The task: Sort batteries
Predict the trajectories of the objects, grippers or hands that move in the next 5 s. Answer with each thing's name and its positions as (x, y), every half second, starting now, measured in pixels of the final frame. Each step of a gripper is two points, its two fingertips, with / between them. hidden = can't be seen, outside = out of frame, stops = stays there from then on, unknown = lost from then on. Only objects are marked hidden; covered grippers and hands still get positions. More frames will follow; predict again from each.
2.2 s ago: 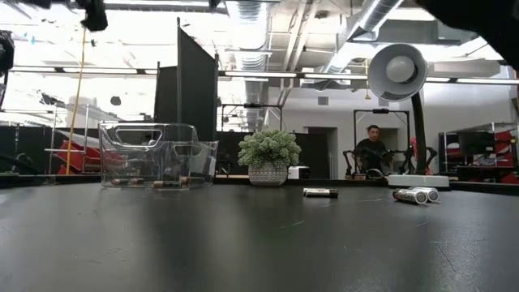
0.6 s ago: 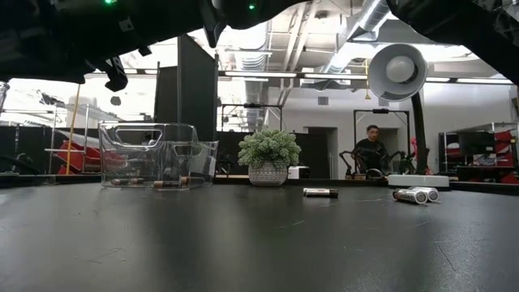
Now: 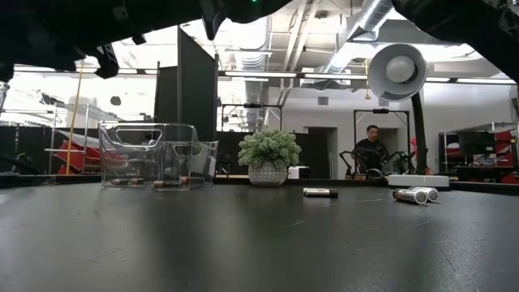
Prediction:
large clear plastic bin: hidden hidden hidden hidden hidden hidden (25, 126) (61, 112) (73, 123) (77, 126) (77, 126)
left gripper: outside outside outside outside outside outside (34, 98)/(30, 100) (108, 101)/(103, 104) (134, 120)/(126, 122) (144, 110)/(135, 112) (115, 89)/(110, 91)

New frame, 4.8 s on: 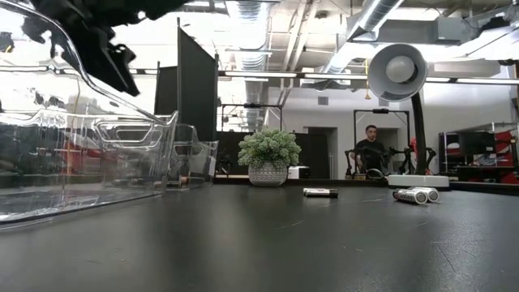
large clear plastic bin: (77, 126) (77, 126) (77, 126) (86, 127) (98, 129) (109, 129) (118, 128) (117, 128) (116, 126) (124, 131) (126, 124)
silver and black battery: hidden hidden hidden hidden hidden hidden hidden hidden (85, 202) (139, 196) (170, 187)
left gripper: (139, 93)/(132, 96) (80, 82)/(76, 84) (28, 77)/(22, 80) (35, 100)/(28, 102) (56, 129)/(50, 131) (69, 147)/(64, 149) (71, 149)/(66, 150) (76, 153)/(71, 155) (89, 153)/(83, 155) (109, 152)/(104, 154) (111, 148)/(105, 149)
right gripper: outside (186, 48)/(178, 42) (230, 78)/(224, 75) (241, 73)/(234, 70) (243, 59)/(236, 56) (244, 50)/(234, 45) (235, 69)/(222, 61) (212, 145)/(204, 140) (230, 160)/(223, 155) (244, 158)/(237, 155) (275, 148)/(268, 145)

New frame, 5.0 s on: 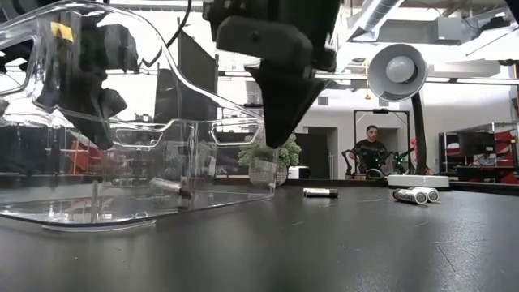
large clear plastic bin: (126, 124) (133, 124) (137, 124) (139, 124) (137, 125) (132, 126) (152, 131) stops
silver and black battery: (170, 187) (175, 195) (178, 195) (182, 195) (179, 195) (174, 194) (203, 193) stops
left gripper: (111, 148)/(105, 149) (117, 143)/(111, 146) (123, 141)/(118, 143) (122, 143)/(117, 146) (113, 150)/(107, 153) (109, 151)/(103, 153) (116, 151)/(110, 152) (109, 152)/(103, 154) (112, 155)/(106, 156) (116, 153)/(110, 155) (118, 151)/(112, 153)
right gripper: (275, 148)/(268, 145) (301, 88)/(295, 85) (322, 59)/(317, 56) (334, 123)/(329, 119) (307, 155)/(302, 150) (277, 162)/(274, 157) (263, 159)/(260, 154) (299, 145)/(296, 140) (334, 181)/(328, 175) (324, 170)/(316, 164) (320, 177)/(312, 172)

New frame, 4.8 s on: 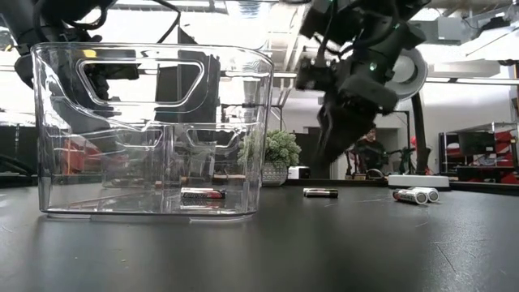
silver and black battery: (321, 193) (321, 193) (322, 193) (324, 194) (326, 196) (326, 196) (320, 194) (308, 163) (263, 108) (225, 78) (221, 135)
right gripper: (319, 172)/(312, 166) (321, 185)/(311, 181) (319, 195)/(314, 190) (324, 197)/(319, 193) (328, 200)/(323, 195) (328, 201)/(324, 197) (321, 199)/(317, 194) (309, 168)/(305, 165) (264, 112)/(259, 108) (227, 81)/(221, 77) (222, 138)/(217, 134)

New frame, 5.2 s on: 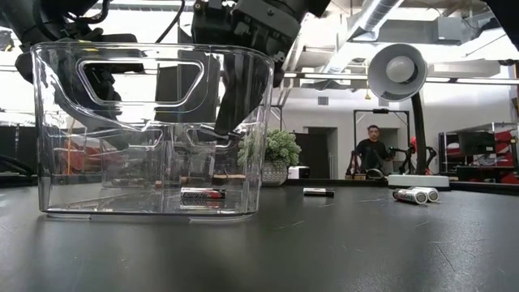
silver and black battery: (221, 135) (220, 176) (219, 192) stops
silver and black battery: (319, 192) (319, 192) (319, 192) (319, 192) (319, 192) (318, 192) (316, 190) (314, 181) (297, 147) (259, 94) (221, 41)
right gripper: (222, 138)/(217, 134) (222, 133)/(216, 129) (242, 144)/(236, 140) (276, 167)/(271, 162) (310, 190)/(306, 185) (321, 198)/(318, 193) (318, 196)/(315, 192) (314, 186)/(312, 182) (298, 152)/(295, 148) (260, 99)/(256, 94) (222, 45)/(217, 41)

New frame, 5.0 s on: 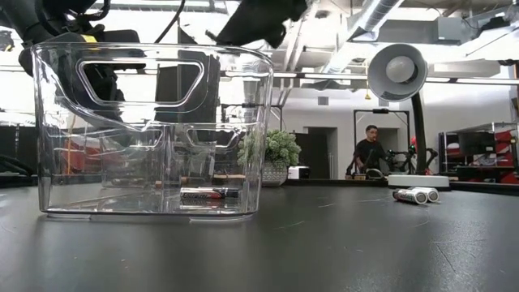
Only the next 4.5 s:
silver and black battery: (203, 193) (203, 193) (203, 193) (189, 194) (174, 196) (160, 198) (154, 199) (148, 200) stops
silver and black battery: (221, 41) (224, 113) (234, 133) (238, 181) (240, 191) stops
right gripper: (222, 45)/(217, 41) (225, 121)/(220, 116) (235, 137)/(230, 133) (228, 139)/(224, 132) (262, 112)/(258, 106) (307, 94)/(305, 90) (353, 138)/(359, 136) (400, 182)/(414, 182) (398, 204)/(417, 200) (401, 204)/(410, 200)

